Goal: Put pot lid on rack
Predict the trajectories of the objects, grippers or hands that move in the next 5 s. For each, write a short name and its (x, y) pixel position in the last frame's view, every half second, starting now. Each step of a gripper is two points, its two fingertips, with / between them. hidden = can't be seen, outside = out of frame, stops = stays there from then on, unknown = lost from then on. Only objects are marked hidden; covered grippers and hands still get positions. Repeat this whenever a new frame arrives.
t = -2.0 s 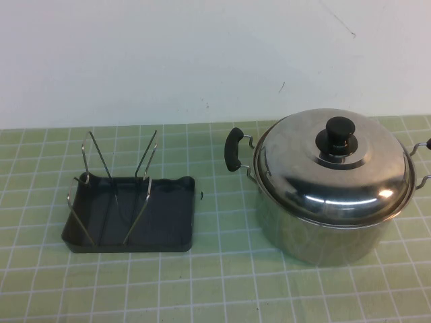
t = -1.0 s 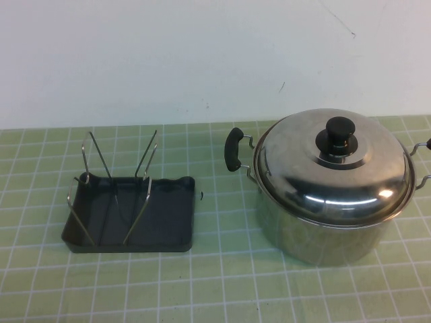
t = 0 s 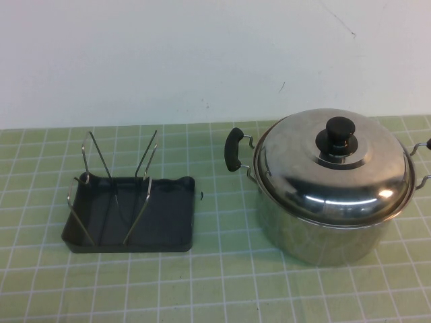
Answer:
steel pot lid with black knob: (334, 165) (334, 165) (334, 165) (334, 165) (334, 165) (334, 157) (334, 128) (339, 139) (338, 145) (331, 139) (323, 118)
robot's left gripper: outside outside outside outside outside outside outside outside (51, 271)/(51, 271) (158, 178)/(170, 169) (259, 136)/(276, 127)
robot's right gripper: outside outside outside (409, 116)/outside (323, 121)/(349, 105) (317, 131)/(334, 119) (329, 69)/(349, 52) (317, 106)/(334, 79) (317, 109)/(332, 82) (314, 105)/(329, 76) (323, 80)/(339, 52)

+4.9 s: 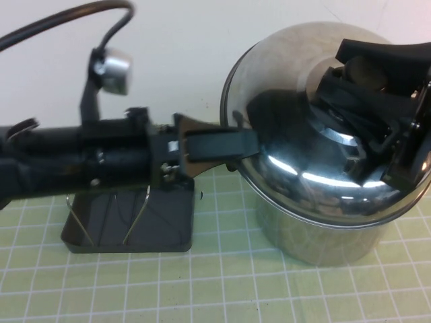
steel pot lid with black knob: (328, 125) (305, 89) (228, 61) (161, 82) (131, 124) (124, 145) (119, 155) (113, 166) stops
robot's left gripper: (241, 147)/(256, 137) (288, 91)/(295, 87) (255, 71)/(258, 70) (159, 79)/(164, 80) (161, 132)/(166, 133) (155, 149)/(161, 152) (121, 129)/(132, 134) (1, 164)/(2, 165) outside outside outside
robot's right gripper: (322, 81)/(339, 52) (327, 73)/(345, 45) (320, 85)/(344, 45) (327, 79)/(352, 38) (327, 80)/(353, 41) (328, 82)/(355, 45) (370, 50)/(392, 24) outside outside outside outside

